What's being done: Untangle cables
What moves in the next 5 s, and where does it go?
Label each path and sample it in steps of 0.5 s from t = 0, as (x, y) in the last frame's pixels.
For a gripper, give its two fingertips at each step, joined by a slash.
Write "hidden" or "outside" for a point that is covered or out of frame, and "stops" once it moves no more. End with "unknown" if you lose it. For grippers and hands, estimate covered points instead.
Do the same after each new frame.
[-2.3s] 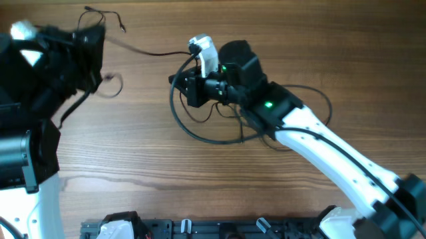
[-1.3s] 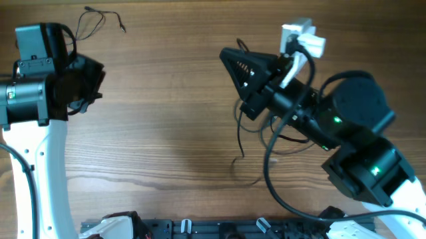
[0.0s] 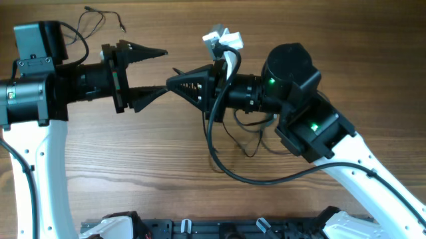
thin black cable with curled end: (228, 129) (216, 129) (214, 126) (191, 83) (164, 56) (143, 54) (147, 42) (163, 42) (178, 41) (144, 53) (109, 65)
robot's left gripper: (169, 85)/(165, 53) (169, 78)/(167, 61) (168, 69)/(168, 69) (154, 35)/(154, 35) outside outside outside outside outside (86, 12)/(86, 12) (27, 23)/(27, 23)
robot's right gripper: (168, 83)/(168, 82) (151, 92)/(151, 92) (152, 98)/(154, 93) (203, 88)/(229, 87) (232, 92)/(262, 96) stops

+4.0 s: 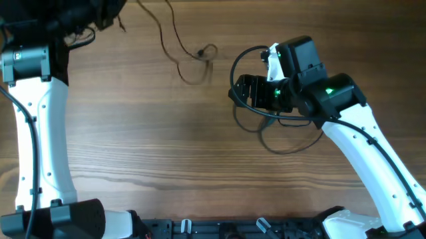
thin black cable with curled end: (178, 41) (144, 53) (109, 65) (77, 75) (58, 78) (53, 76) stops
robot's left gripper: outside (86, 12)/(86, 12) (27, 23)/(27, 23) outside outside outside (24, 56)/(46, 44) (75, 50)/(96, 47) (86, 57)/(97, 56) (86, 66)/(90, 66) (89, 63)/(89, 63)
robot's right gripper: (230, 93)/(261, 98) (230, 94)/(261, 98) (230, 94)/(261, 98) (231, 95)/(261, 98) (231, 95)/(261, 98) (231, 95)/(261, 98) (229, 96)/(259, 100) (226, 99)/(257, 102) stops

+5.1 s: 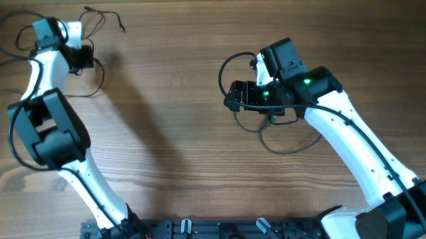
thin black cable with curled end: (52, 76) (52, 76) (52, 76) (52, 76) (53, 76) (55, 77) (60, 77) (60, 82) stops
robot's left gripper: (85, 54)/(89, 54) (68, 47)/(97, 49) (64, 61)/(82, 63) (68, 64)/(86, 65) (80, 64)/(80, 64) (89, 68)/(89, 68) (91, 56)/(91, 56) (69, 86)/(76, 86) (66, 76)/(93, 76) (104, 57)/(130, 65) (100, 69)/(126, 76)

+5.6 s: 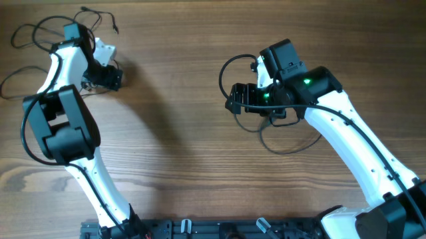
robot's left gripper: (95, 81)/(120, 86) (88, 78)/(112, 81) (68, 40)/(101, 42) (17, 92)/(44, 74) (12, 105)/(35, 83) (8, 103)/(22, 85) (15, 97)/(19, 92) (9, 89)/(12, 85) (3, 88)/(14, 76) (47, 64)/(47, 64) (63, 67)/(63, 67)

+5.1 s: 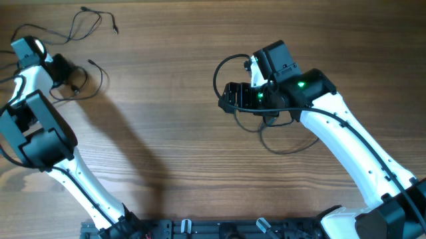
robot's left gripper: (65, 70)/(65, 70) (75, 71)/(75, 71) (85, 71)/(85, 71) (68, 46)/(80, 22) (148, 85)/(163, 66) (189, 103)/(213, 95) (202, 106)/(236, 107) (168, 105)/(201, 99) (166, 98)/(199, 92) (166, 104)/(198, 99) (168, 104)/(200, 98)
robot's right gripper: (220, 103)/(250, 107) (221, 105)/(251, 108) (222, 107)/(252, 111) (221, 106)/(251, 109) (226, 113)/(257, 117) (289, 102)/(319, 119) (307, 92)/(337, 109) (330, 91)/(360, 110) (319, 106)/(348, 120) (317, 115)/(338, 126) (323, 122)/(324, 122)

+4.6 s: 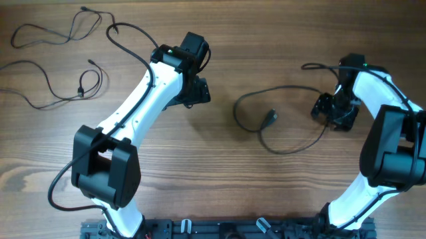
thicker dark USB cable: (282, 119) (278, 113) (273, 107) (269, 105) (267, 110) (264, 115) (260, 115) (256, 114) (255, 112) (250, 112) (214, 66)
robot's left gripper: (166, 104)/(198, 99) (169, 104)/(201, 98) (188, 106)/(219, 98) (208, 83)/(230, 67) (223, 91)/(238, 64) (233, 85)/(244, 53) (246, 80)/(254, 50) (243, 81)/(248, 61) (245, 70)/(245, 68) (241, 58)/(241, 57) (221, 37)/(221, 37)
robot's right gripper: (315, 120)/(333, 129) (323, 121)/(324, 122) (306, 98)/(307, 99) (306, 104)/(306, 104) (292, 109)/(292, 109) (288, 110)/(288, 109) (280, 109)/(280, 109) (268, 108)/(268, 108) (269, 108)/(269, 108) (278, 114)/(295, 114) (277, 113)/(300, 116)

